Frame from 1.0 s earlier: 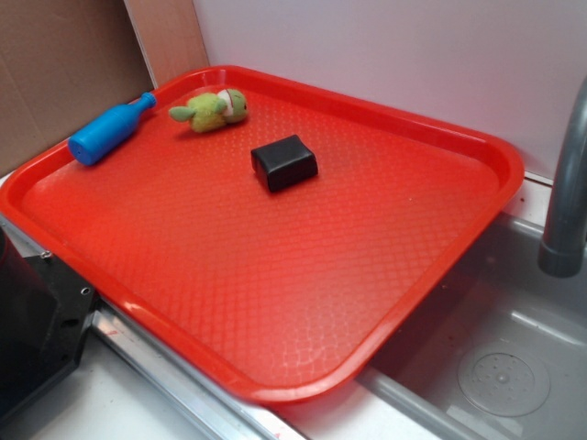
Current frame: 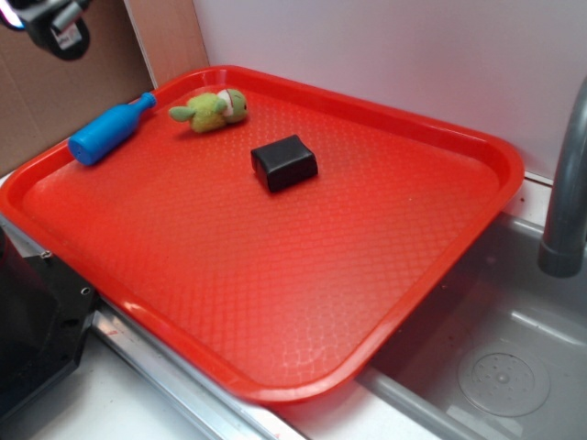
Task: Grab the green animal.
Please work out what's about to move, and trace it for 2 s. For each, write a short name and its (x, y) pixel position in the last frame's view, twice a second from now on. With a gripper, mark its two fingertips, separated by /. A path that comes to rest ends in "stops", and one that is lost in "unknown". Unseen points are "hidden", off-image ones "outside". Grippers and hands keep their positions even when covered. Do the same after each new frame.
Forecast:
robot's right gripper: (24, 23)/(71, 42) (102, 66)/(139, 86) (170, 92)/(204, 111) (204, 109)/(229, 126) (180, 102)/(207, 114)

